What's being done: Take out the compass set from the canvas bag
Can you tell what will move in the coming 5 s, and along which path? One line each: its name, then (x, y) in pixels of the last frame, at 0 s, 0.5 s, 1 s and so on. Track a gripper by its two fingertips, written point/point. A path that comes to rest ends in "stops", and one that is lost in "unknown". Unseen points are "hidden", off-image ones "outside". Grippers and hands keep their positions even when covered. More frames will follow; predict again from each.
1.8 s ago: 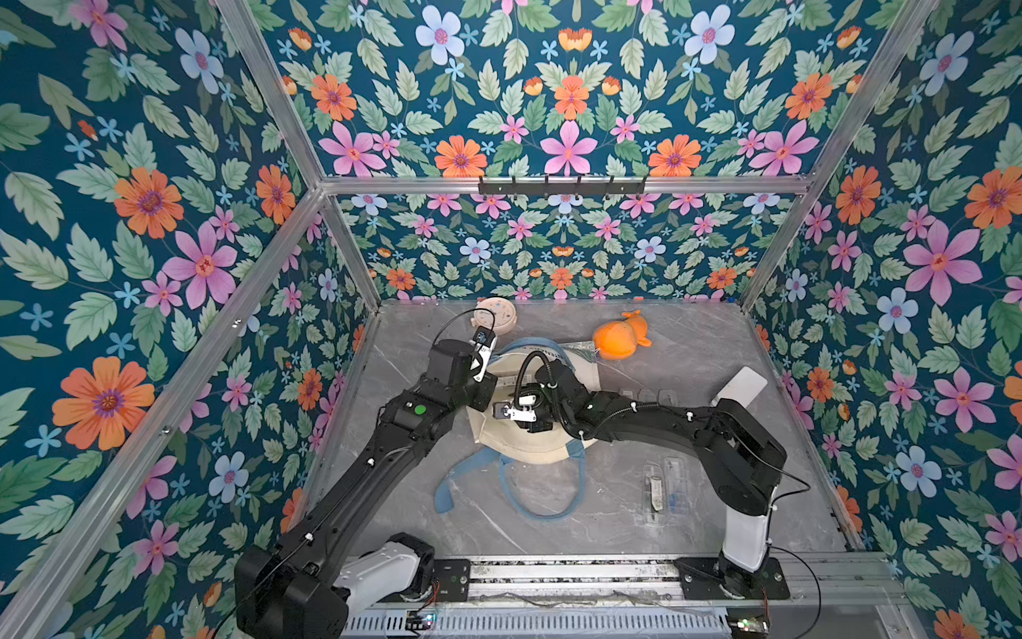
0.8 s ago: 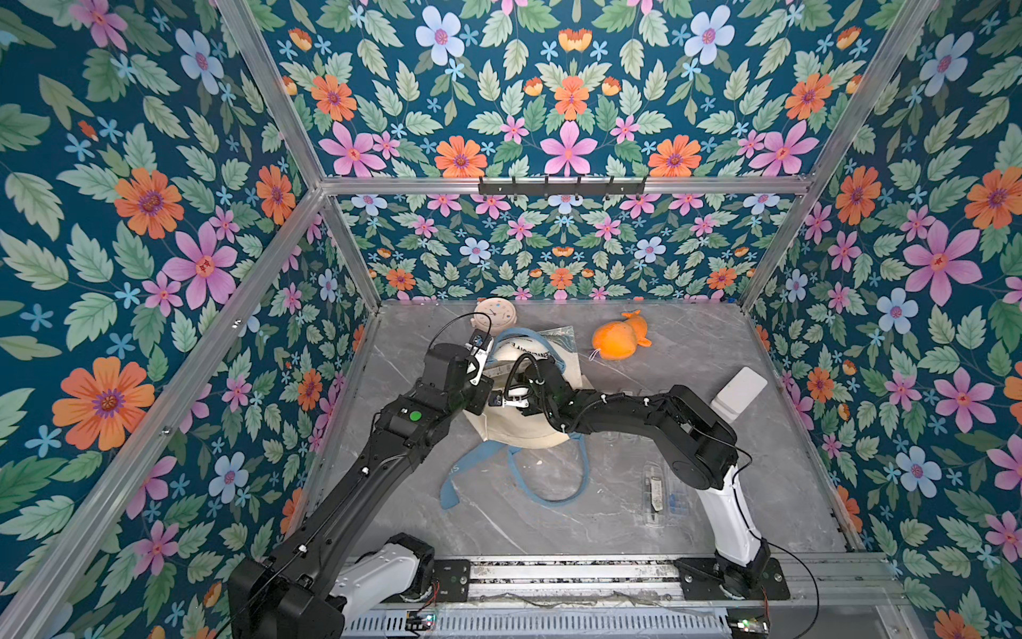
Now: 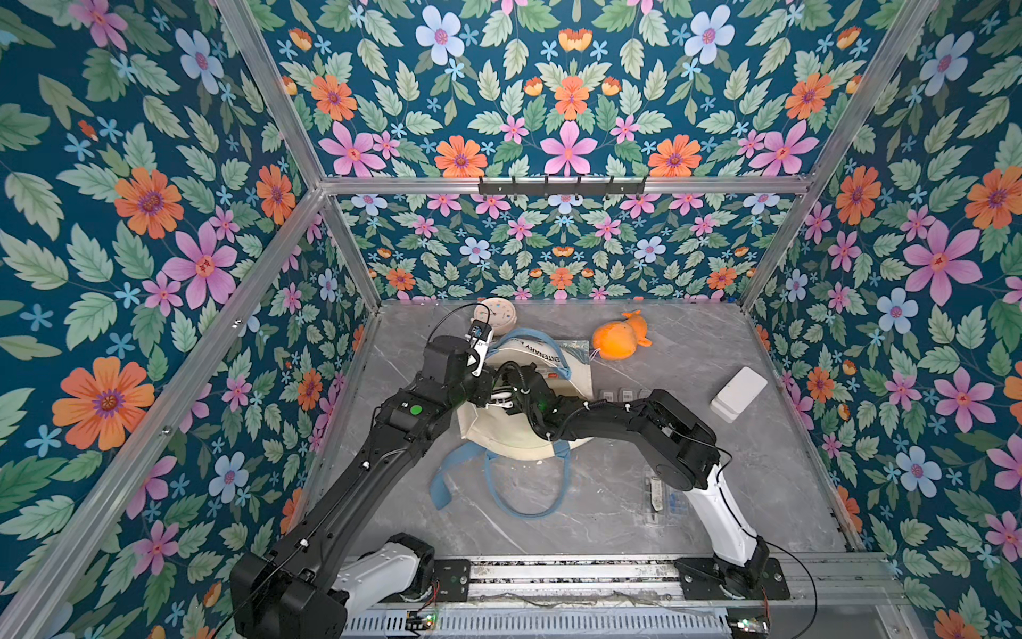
clear compass case with silver compass: hidden hidden hidden hidden hidden hidden hidden hidden (616, 470) hidden (636, 494)
robot's right gripper: (503, 385)/(503, 369) (495, 384)/(497, 362) (491, 390)/(495, 367) (494, 400)/(496, 388) (493, 405)/(495, 397) (493, 409)/(495, 401) (515, 411)/(519, 406) (534, 442)/(538, 437) (624, 490)/(631, 489) (628, 497)/(634, 499) (620, 499)/(633, 503)

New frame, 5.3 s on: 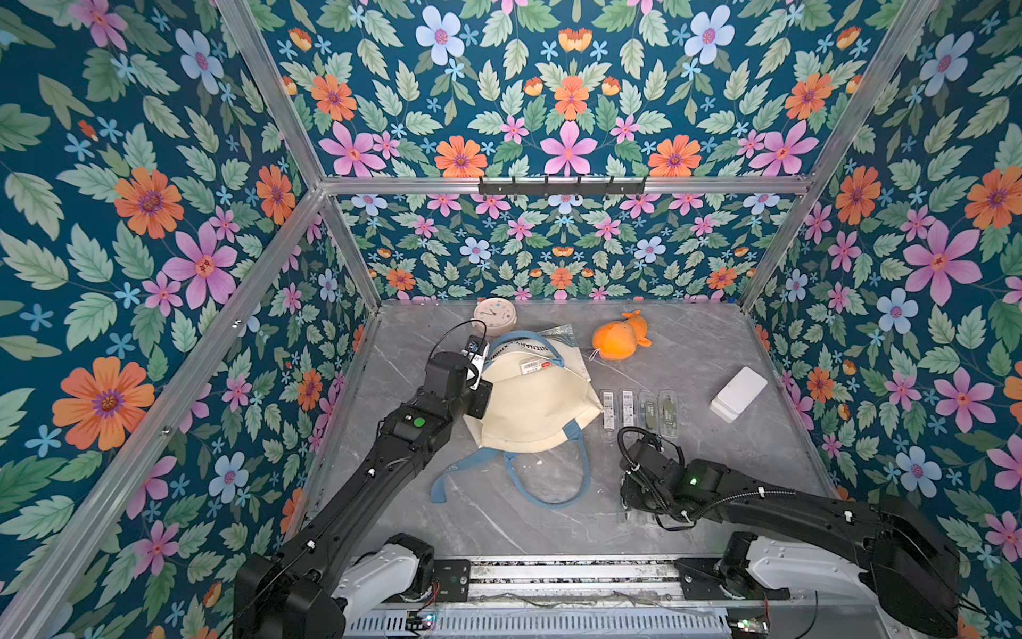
robot's right gripper: (622, 494)/(635, 497) (617, 491)/(632, 491) (590, 497)/(603, 495) (604, 498)/(616, 497) (609, 495)/(622, 494) (552, 450)/(558, 435) (527, 394)/(530, 375) (506, 378)/(524, 363) (510, 377)/(530, 378) (520, 368)/(541, 379) (518, 353)/(535, 368)

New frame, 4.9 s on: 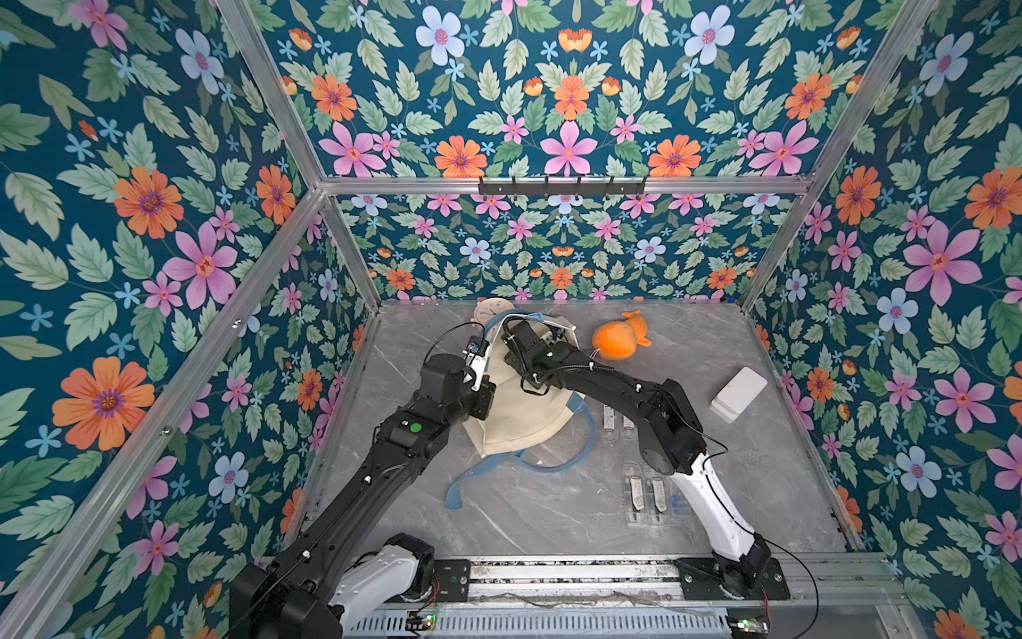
cream canvas bag with blue handles: (522, 391) (529, 389) (531, 387) (527, 380) (519, 379) (510, 382) (501, 386) (499, 387) (502, 384) stops
robot's left gripper: (486, 378)/(487, 379) (487, 382)/(488, 382) (487, 384)/(488, 385) (486, 383)/(487, 383) (483, 379)/(484, 380) (474, 373)/(475, 373) (446, 366)/(448, 366) (446, 371)/(447, 371) (448, 375)/(449, 375) (455, 369)/(456, 369) (456, 371)/(457, 370)
robot's right gripper: (516, 353)/(535, 369) (525, 360)/(540, 374) (522, 367)/(533, 375) (514, 365)/(527, 370) (502, 382)/(516, 384) (546, 446)/(562, 445) (605, 494)/(622, 495) (602, 508)/(619, 511) (599, 499)/(620, 501) (577, 434)/(595, 443) (541, 418)/(549, 427)

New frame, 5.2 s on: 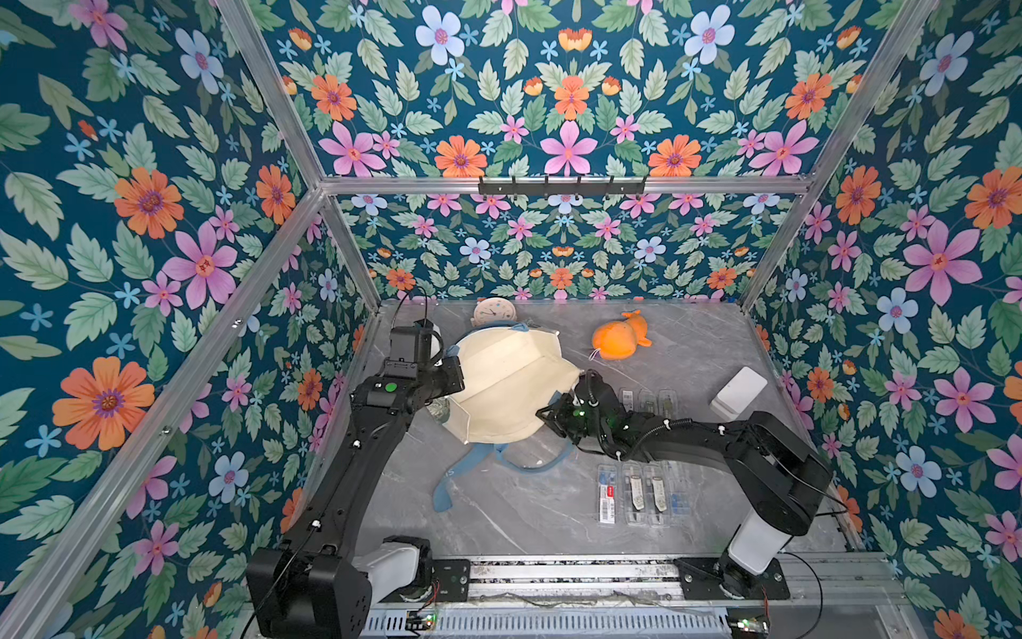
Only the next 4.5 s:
cream canvas bag with blue handles: (506, 387) (517, 364) (532, 358) stops
robot's left gripper: (456, 373)/(457, 373) (463, 377)/(464, 377) (508, 380)/(509, 379) (497, 376)/(510, 366) (432, 363)/(472, 354) (396, 414)/(435, 404) (401, 401)/(439, 395) (403, 389)/(442, 385) stops
robot's right gripper: (538, 413)/(539, 415) (552, 362)/(552, 363) (565, 336)/(565, 336) (558, 331)/(567, 337) (606, 349)/(626, 349) (662, 407)/(692, 403) (676, 399)/(709, 399) (676, 390)/(713, 390) stops

